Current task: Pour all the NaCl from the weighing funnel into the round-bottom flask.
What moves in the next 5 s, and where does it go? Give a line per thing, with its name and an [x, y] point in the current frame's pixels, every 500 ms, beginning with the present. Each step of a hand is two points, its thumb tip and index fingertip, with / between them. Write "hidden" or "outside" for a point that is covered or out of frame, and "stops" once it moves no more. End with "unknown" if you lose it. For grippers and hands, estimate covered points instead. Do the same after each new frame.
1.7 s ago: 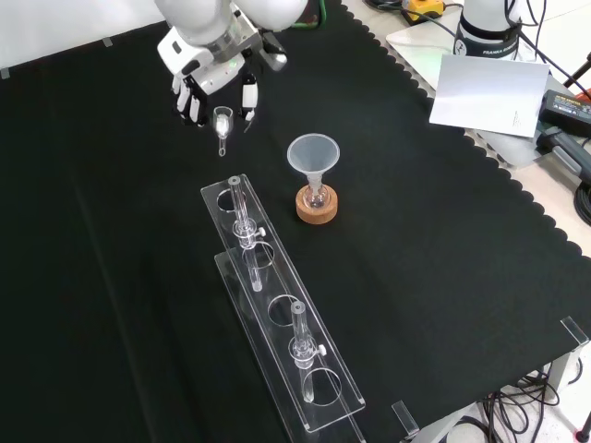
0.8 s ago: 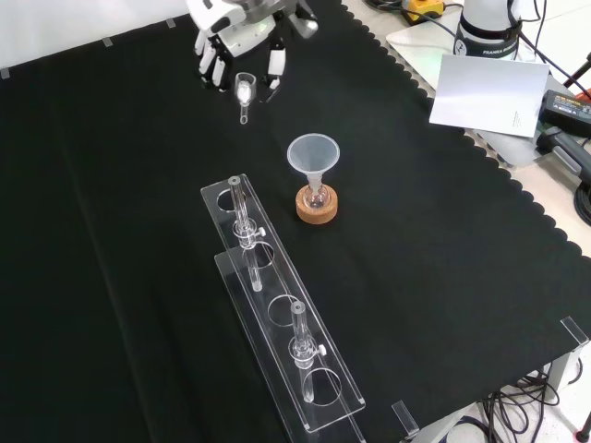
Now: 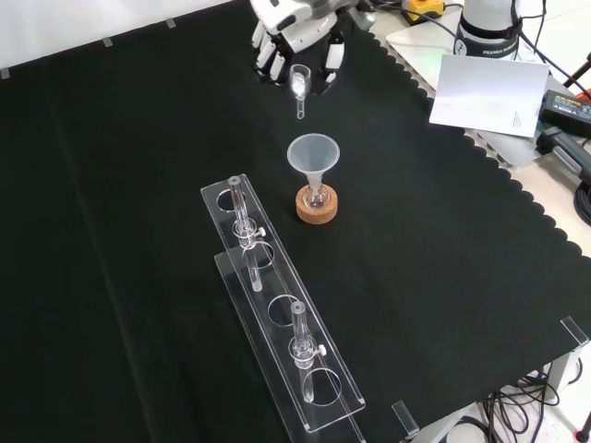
glass weighing funnel: [300, 87] [305, 94] [309, 101] [312, 103] [311, 104] [311, 106] [311, 107] [312, 109] [313, 109] [314, 111] [315, 113]
white NaCl powder: [299, 85] [304, 92] [308, 99] [311, 102] [310, 103] [310, 104] [310, 106] [311, 108] [312, 109] [314, 114] [315, 135]
five-fingered robot hand: [319, 90]/[280, 81] [324, 96]/[285, 90] [329, 103]/[291, 100] [331, 105]/[293, 102] [330, 106]/[293, 104] [330, 107]/[293, 105] [330, 107]/[294, 106] [331, 108]/[294, 107] [331, 108]/[295, 108] [332, 110]/[296, 110] [333, 111]/[297, 113]

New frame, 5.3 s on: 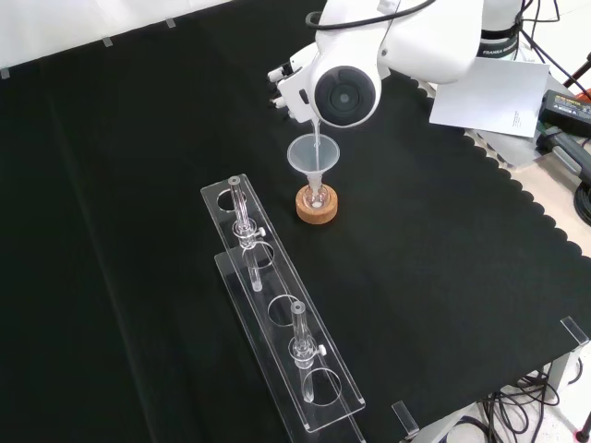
glass weighing funnel: [315, 113] [316, 114] [318, 115] [319, 116] [320, 117] [321, 119] [321, 121] [322, 123] [321, 115] [320, 109] [313, 100]
white NaCl powder: [316, 159] [316, 174] [316, 189] [316, 201] stops
five-fingered robot hand: [333, 111]/[297, 113] [334, 111]/[299, 114] [335, 111]/[300, 115] [336, 112]/[301, 116] [337, 113]/[302, 117] [338, 114]/[303, 119] [339, 115]/[304, 121] [340, 117]/[305, 124] [339, 111]/[303, 115] [339, 105]/[301, 109] [332, 96]/[293, 97]

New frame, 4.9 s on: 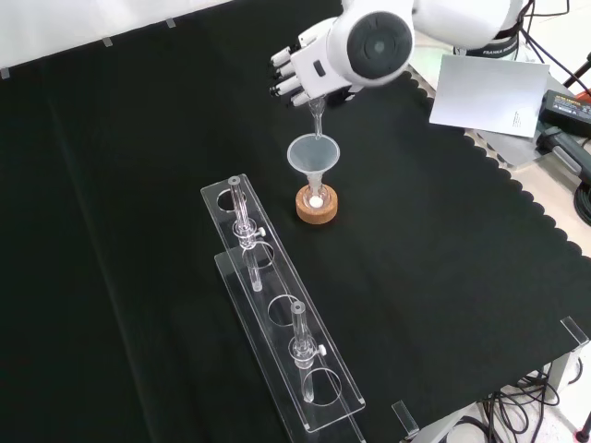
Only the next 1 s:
glass weighing funnel: [317, 104] [299, 82] [275, 58]
five-fingered robot hand: [335, 100]/[296, 102] [320, 80]/[281, 78] [297, 62]/[256, 52]

